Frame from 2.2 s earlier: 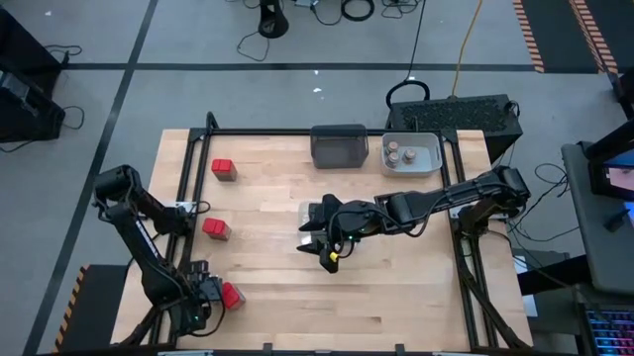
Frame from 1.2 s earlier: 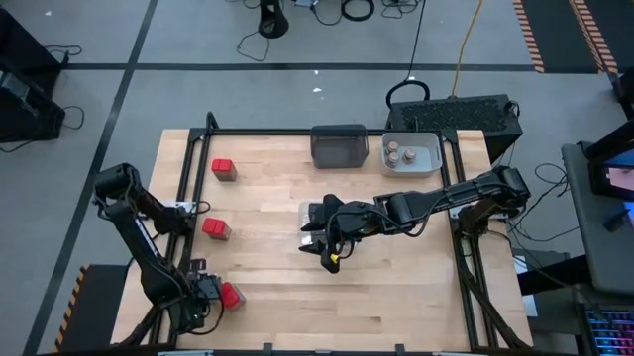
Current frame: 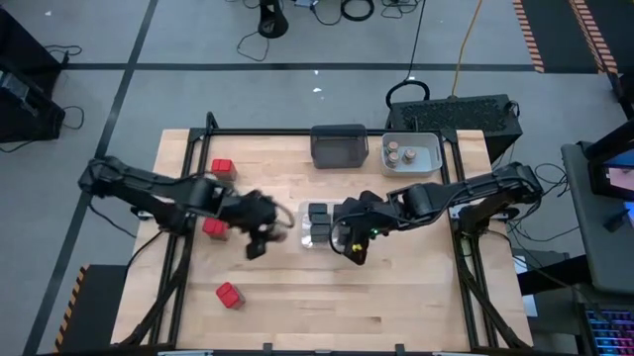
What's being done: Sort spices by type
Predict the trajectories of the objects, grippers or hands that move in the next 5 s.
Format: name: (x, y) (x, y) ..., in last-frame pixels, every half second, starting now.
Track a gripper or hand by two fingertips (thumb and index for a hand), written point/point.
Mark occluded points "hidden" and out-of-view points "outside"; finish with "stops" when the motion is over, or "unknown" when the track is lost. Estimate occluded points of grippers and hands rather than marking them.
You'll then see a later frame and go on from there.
small spice jar with silver lid: (277, 235) (303, 192) hidden hidden hidden hidden hidden (320, 187) stops
robot's left gripper: (277, 225)/(279, 237) (299, 175)/(303, 185) (315, 171)/(318, 182) (316, 178)/(321, 188) (317, 179)/(321, 189) (318, 178)/(322, 188) (318, 177)/(324, 190) (317, 173)/(323, 187) (312, 144)/(320, 158) (299, 112)/(309, 126) (289, 101)/(299, 114)
robot's right gripper: (338, 242)/(343, 227) (341, 230)/(350, 216) (345, 191)/(357, 181) (352, 172)/(359, 159) (347, 178)/(354, 167) (345, 179)/(352, 169) (345, 179)/(352, 169) (345, 178)/(352, 168) (345, 179)/(352, 169) (342, 177)/(349, 168) (329, 178)/(337, 170)

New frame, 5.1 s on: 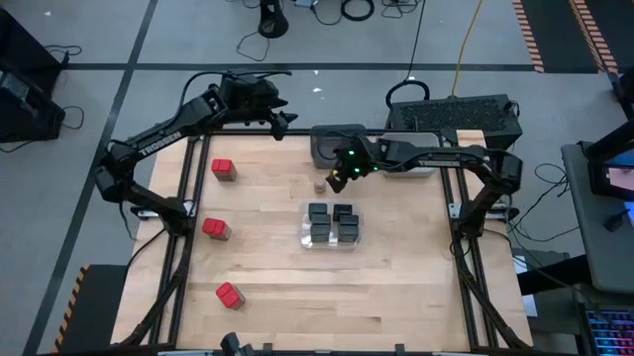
small spice jar with silver lid: (320, 187) hidden hidden hidden hidden hidden hidden hidden hidden (385, 151) (392, 145)
robot's right gripper: (326, 179)/(334, 171) (315, 182)/(324, 174) (313, 185)/(323, 176) (313, 187)/(324, 177) (315, 189)/(326, 179) (314, 188)/(325, 179) (317, 188)/(325, 181) (319, 185)/(325, 179) (346, 158)/(353, 152) (389, 151)/(398, 148) (397, 140)/(407, 139)

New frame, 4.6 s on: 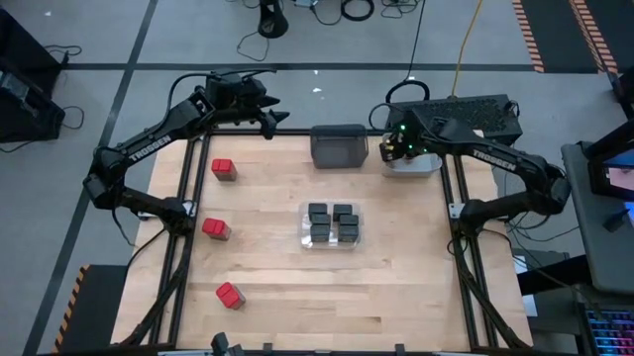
small spice jar with silver lid: (389, 149) (392, 144) (393, 143) (393, 145) (393, 147) (395, 151) (399, 157) (401, 162) stops
robot's right gripper: (391, 150)/(400, 147) (399, 140)/(408, 139) (404, 137)/(414, 136) (404, 136)/(414, 136) (403, 142)/(412, 143) (401, 145)/(411, 146) (400, 148)/(410, 149) (400, 150)/(411, 151) (399, 150)/(412, 151) (400, 144)/(413, 145) (393, 127)/(405, 127)

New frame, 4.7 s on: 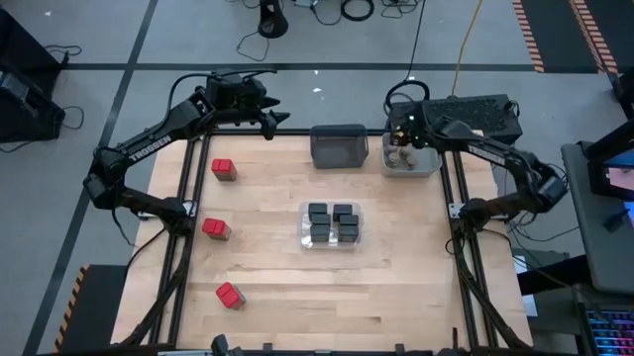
robot's left gripper: (280, 101)/(289, 114) (284, 106)/(292, 119) (290, 114)/(297, 127) (275, 120)/(282, 134) (241, 140)/(249, 153) (225, 168)/(232, 182) (219, 194)/(219, 211) (212, 209)/(209, 225) (214, 211)/(210, 229) (217, 214)/(212, 234) (219, 218)/(213, 238)
robot's right gripper: (401, 138)/(414, 138) (382, 122)/(393, 122) (356, 123)/(366, 119) (328, 154)/(335, 143) (301, 168)/(305, 155) (284, 164)/(288, 149) (287, 163)/(292, 149) (292, 169)/(296, 155) (293, 165)/(298, 151) stops

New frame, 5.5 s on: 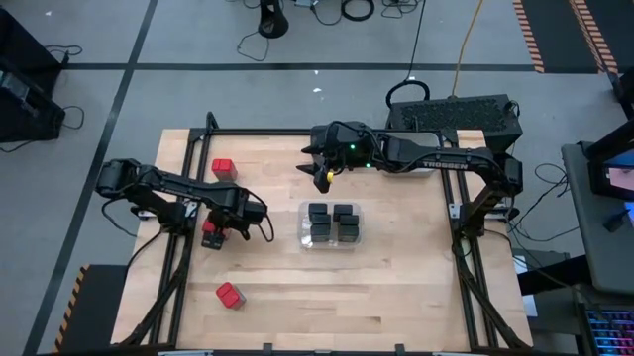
spice container with red lid: (217, 229) (217, 229) (237, 212) (262, 191) (292, 166) (328, 137) (338, 132) (334, 130) (330, 129) stops
operator's hand: outside outside outside outside outside outside (311, 344)/(301, 329) (306, 336)/(297, 320) (302, 332)/(293, 316) stops
robot's left gripper: (219, 216)/(213, 236) (218, 218)/(213, 233) (217, 216)/(213, 230) (242, 187)/(240, 202) (287, 155)/(287, 170) (316, 128)/(318, 142) (330, 130)/(332, 143) (325, 120)/(328, 133) (320, 125)/(323, 137) stops
robot's right gripper: (297, 166)/(302, 152) (299, 164)/(304, 150) (314, 154)/(319, 141) (328, 147)/(334, 134) (347, 138)/(355, 126) (357, 146)/(365, 134) stops

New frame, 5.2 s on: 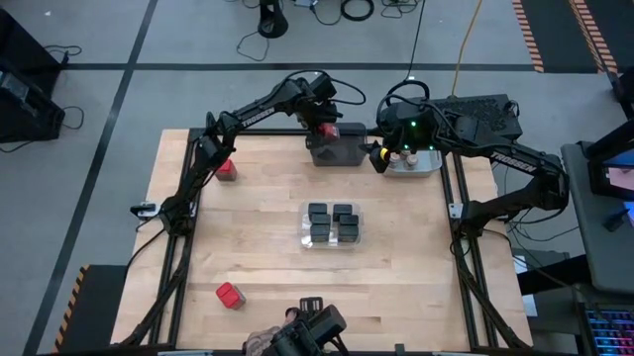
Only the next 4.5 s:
spice container with red lid: (328, 132) (324, 137) (327, 144) (331, 147) stops
operator's hand: (301, 331)/(292, 314) (301, 331)/(292, 315) (301, 331)/(291, 316) (304, 330)/(295, 316) (313, 331)/(304, 316) (317, 333)/(309, 318) (316, 333)/(307, 320) (314, 335)/(305, 324) stops
robot's left gripper: (320, 124)/(321, 138) (319, 125)/(321, 138) (320, 124)/(322, 138) (319, 122)/(321, 136) (334, 121)/(336, 135) (334, 128)/(335, 142) (333, 132)/(334, 141) (331, 136)/(332, 140) stops

